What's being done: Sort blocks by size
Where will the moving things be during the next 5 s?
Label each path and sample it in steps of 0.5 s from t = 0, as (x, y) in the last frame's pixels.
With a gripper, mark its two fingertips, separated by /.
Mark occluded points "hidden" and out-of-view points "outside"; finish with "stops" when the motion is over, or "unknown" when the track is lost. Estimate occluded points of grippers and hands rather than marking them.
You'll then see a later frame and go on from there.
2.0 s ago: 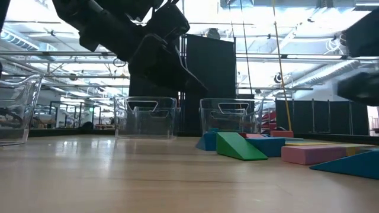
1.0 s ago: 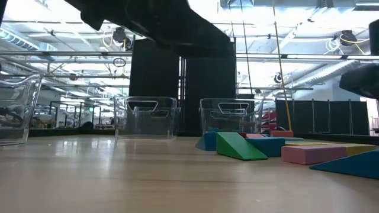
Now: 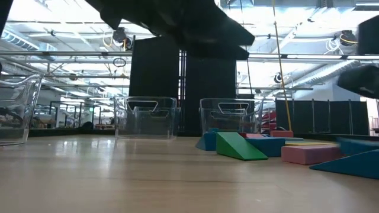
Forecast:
long blue block: (368, 149) (311, 75) (276, 74) (244, 72) (231, 75) (229, 95) (227, 115) (225, 126) (224, 129) stops
pink rectangular block: (314, 154) (298, 152) stops
robot's left gripper: (247, 53)/(250, 39) (255, 28)/(248, 30) (244, 35)/(247, 44) (218, 20)/(223, 23) (201, 40)/(208, 42) (188, 63)/(194, 67) (180, 61)/(186, 63) (175, 63)/(181, 68) (176, 64)/(182, 67) (174, 67)/(182, 67) (174, 68)/(182, 67)
robot's right gripper: outside (324, 87)/(313, 89) (272, 94)/(271, 92) (249, 73)/(251, 73) (231, 78)/(235, 80) (225, 98)/(229, 101) (221, 116)/(225, 117) (221, 118)/(228, 119) (225, 105)/(231, 107) (233, 67)/(238, 71) (235, 53)/(240, 55)

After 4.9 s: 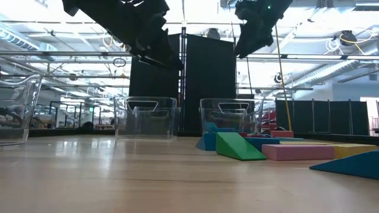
long yellow block: (347, 151) (347, 151) (347, 151) (347, 151) (347, 151) (347, 151) (347, 151) (347, 151) (347, 151) (346, 151) (336, 146)
robot's right gripper: (235, 55)/(240, 58) (235, 51)/(238, 53) (244, 68)/(246, 69) (258, 61)/(258, 63) (285, 65)/(281, 66) (294, 61)/(285, 63) (309, 83)/(299, 84) (353, 123)/(329, 124) (375, 148)/(342, 148) (368, 156)/(340, 154) (345, 150)/(333, 150)

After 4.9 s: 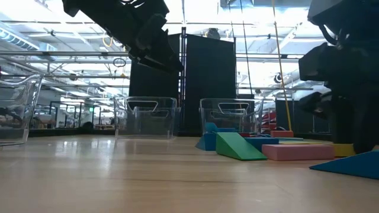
long yellow block: (345, 150) (303, 127) (251, 82) (238, 78) (234, 86) (230, 104) (227, 121) hidden hidden hidden hidden
long yellow block: (302, 147) (293, 147) stops
pink rectangular block: (298, 152) (282, 153) stops
robot's right gripper: (355, 153)/(342, 153) (308, 129)/(300, 130) (254, 83)/(252, 85) (239, 80)/(241, 81) (234, 89)/(236, 90) (222, 104)/(224, 105) (220, 119)/(224, 119) (220, 116)/(225, 117) (221, 100)/(224, 101) (221, 85)/(223, 88) (223, 83)/(224, 86)

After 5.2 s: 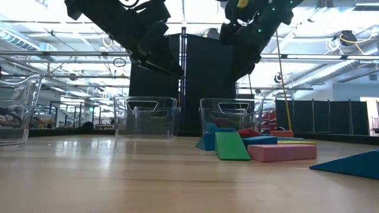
long yellow block: (293, 147) (293, 147) (293, 147) (293, 147) (296, 147) (310, 149) (313, 150) (313, 150) (285, 128) (256, 107) (232, 89)
robot's right gripper: (226, 81)/(226, 85) (235, 74)/(232, 78) (274, 105)/(266, 109) (305, 127)/(290, 129) (318, 138)/(302, 139) (347, 137)/(326, 139) (325, 134)/(300, 135) (324, 154)/(303, 150) (320, 153)/(311, 151) (284, 112)/(277, 113) (237, 90)/(235, 90)

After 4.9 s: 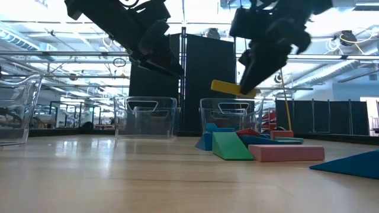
long yellow block: (234, 89) (225, 88) (224, 93) (225, 109) (227, 121) (227, 124) (229, 128) stops
robot's right gripper: (242, 92)/(239, 93) (229, 88)/(229, 89) (230, 93)/(232, 93) (229, 111)/(230, 111) (230, 125)/(231, 125) (228, 123)/(229, 123) (224, 115)/(226, 116) (229, 84)/(230, 86) (238, 84)/(237, 87) (246, 74)/(243, 77) (260, 102)/(254, 104)

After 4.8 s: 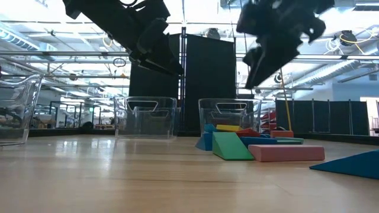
long green block: (282, 145) (282, 145) (282, 145) (282, 145) (286, 142) (277, 130) (263, 116) (250, 103) (235, 78) (227, 71) (229, 92)
robot's left gripper: (174, 73)/(182, 71) (176, 75)/(185, 73) (209, 67)/(212, 61) (212, 80)/(215, 74) (214, 80)/(218, 73) (215, 80)/(218, 72) (214, 81)/(218, 72) stops
robot's right gripper: (253, 86)/(248, 89) (262, 110)/(257, 112) (270, 109)/(262, 110) (288, 132)/(279, 131) (306, 152)/(295, 150) (314, 152)/(305, 150) (302, 147)/(298, 147) (268, 116)/(265, 116) (243, 83)/(242, 84) (234, 78)/(234, 79) (236, 98)/(236, 99)

